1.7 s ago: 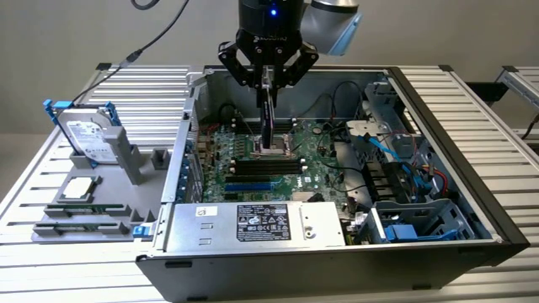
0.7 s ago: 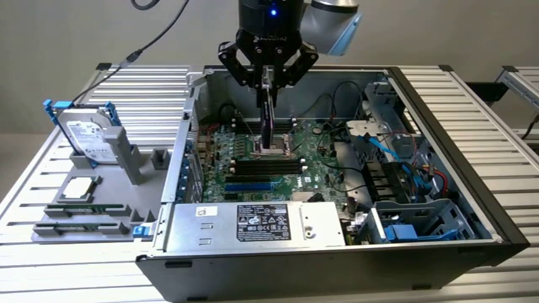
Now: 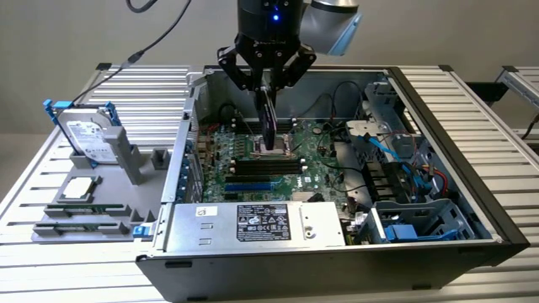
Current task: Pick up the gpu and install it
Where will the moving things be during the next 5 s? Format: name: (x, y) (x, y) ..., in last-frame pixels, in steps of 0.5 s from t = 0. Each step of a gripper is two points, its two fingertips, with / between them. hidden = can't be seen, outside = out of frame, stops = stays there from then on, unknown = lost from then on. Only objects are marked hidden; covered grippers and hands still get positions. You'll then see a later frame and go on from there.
gripper: (268, 105)/(258, 106) (268, 104)/(258, 106) (267, 103)/(257, 105) (266, 103)/(257, 106) (265, 103)/(256, 106) (264, 105)/(256, 108) (265, 106)/(257, 110) (266, 107)/(258, 112) (268, 108)/(261, 113) stops

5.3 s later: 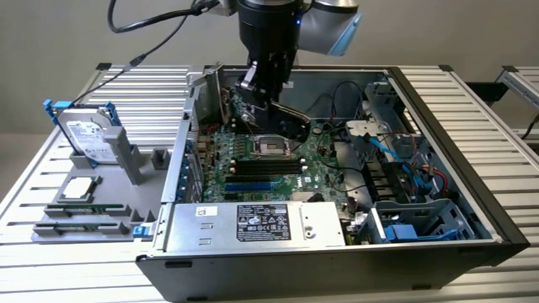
graphics card: (263, 116) (262, 117) (262, 117) (262, 118) (262, 119) (261, 120) (261, 121) (261, 123) (260, 125) (259, 127) (258, 131)
gripper: (269, 110)/(264, 116) (269, 111)/(265, 117) (268, 112)/(265, 119) (268, 113)/(265, 120) (267, 114)/(265, 121) (266, 115)/(266, 122) (265, 116)/(266, 123) (265, 118)/(266, 125) (265, 120)/(266, 127) (264, 122)/(265, 129) (263, 125)/(263, 132)

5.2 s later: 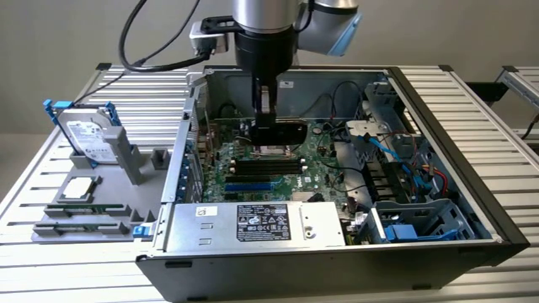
graphics card: (258, 132) (256, 137) (255, 142) (253, 148) (252, 152) (251, 156) (250, 160) (249, 163) (248, 166) stops
gripper: (262, 127)/(263, 134) (260, 132)/(261, 139) (260, 137)/(260, 145) (259, 143)/(259, 150) (257, 147)/(258, 155) (256, 151)/(256, 159) (255, 155)/(255, 162) (255, 158)/(255, 165) (254, 160)/(254, 168) stops

